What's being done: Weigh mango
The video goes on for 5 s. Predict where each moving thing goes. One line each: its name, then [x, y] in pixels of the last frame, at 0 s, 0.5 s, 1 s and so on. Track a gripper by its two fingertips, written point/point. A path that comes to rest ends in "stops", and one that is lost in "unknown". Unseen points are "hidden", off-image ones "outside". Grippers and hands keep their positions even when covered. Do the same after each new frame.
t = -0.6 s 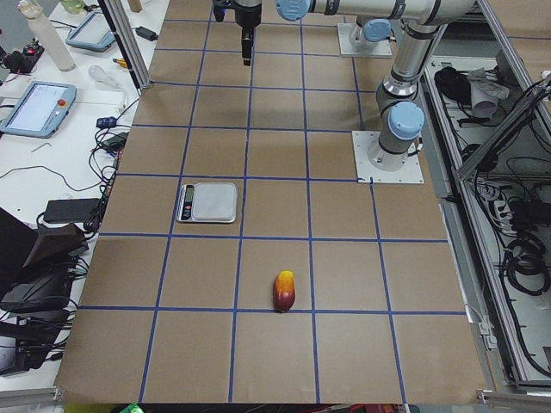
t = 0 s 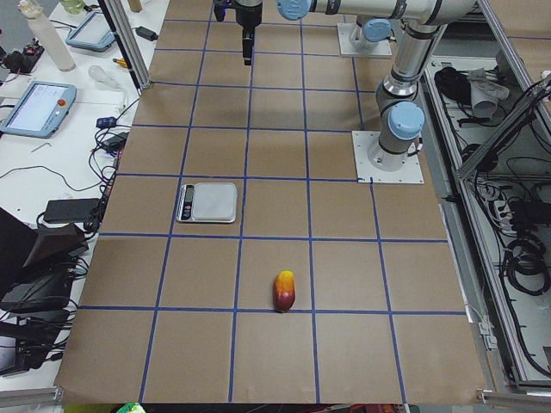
black two-finger gripper: [247, 65]/[248, 48] [252, 98]/[258, 80] [257, 132]/[269, 113] [261, 166]/[279, 145] [256, 228]/[285, 217] [256, 265]/[289, 260] [260, 280]/[293, 279] [264, 289]/[295, 290] [268, 290]/[295, 292] stops

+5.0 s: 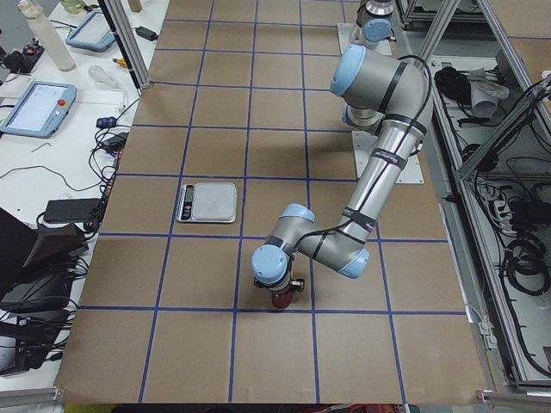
red and yellow mango: [282, 288] [257, 258] [232, 229] [207, 199] stops
black two-finger gripper: [271, 287]/[293, 290] [246, 258]/[268, 260] [222, 228]/[243, 230] [197, 198]/[218, 200] [194, 197]/[215, 199] [192, 195]/[217, 195] [189, 192]/[218, 191] [199, 172]/[229, 162] [214, 141]/[236, 128] [230, 107]/[242, 93] [245, 74]/[248, 58]

